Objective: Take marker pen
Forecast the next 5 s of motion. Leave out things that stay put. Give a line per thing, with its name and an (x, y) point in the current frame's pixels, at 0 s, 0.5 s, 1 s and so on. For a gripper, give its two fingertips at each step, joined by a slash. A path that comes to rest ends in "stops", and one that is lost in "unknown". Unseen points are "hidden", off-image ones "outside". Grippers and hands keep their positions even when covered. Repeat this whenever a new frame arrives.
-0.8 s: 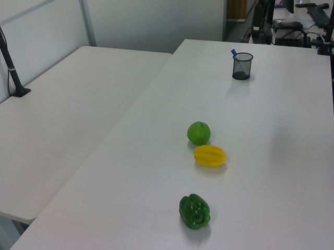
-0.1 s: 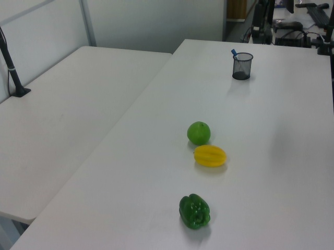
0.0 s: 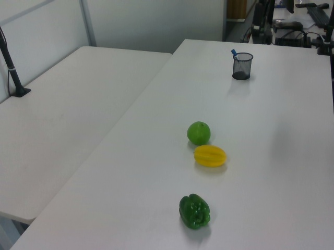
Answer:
blue and white marker pen: (240, 63) (240, 63) (240, 63) (240, 63) (240, 63) (240, 63) (240, 63) (240, 63) (241, 58) (242, 40) (245, 24)
gripper: (260, 28)/(255, 36) (258, 15)/(252, 22) (251, 14)/(241, 22) (249, 25)/(238, 34) (241, 40)/(233, 47) (237, 47)/(232, 53) (236, 50)/(231, 56) (234, 53)/(232, 55) (233, 50)/(231, 52) (234, 28)/(232, 29) (239, 7)/(237, 9)

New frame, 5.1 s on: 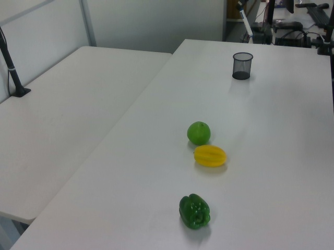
blue and white marker pen: (246, 22) (255, 36) (254, 64) (254, 92) (250, 109) (244, 117) (244, 119) (244, 116) (244, 110) (243, 114) (244, 111)
gripper: (239, 7)/(237, 8) (248, 21)/(246, 21) (241, 48)/(239, 49) (241, 85)/(239, 86) (235, 101)/(234, 103) (228, 110)/(227, 112) (227, 115)/(226, 117) (227, 109)/(223, 120) (230, 81)/(223, 93) (256, 37)/(245, 44) (263, 26)/(251, 31)

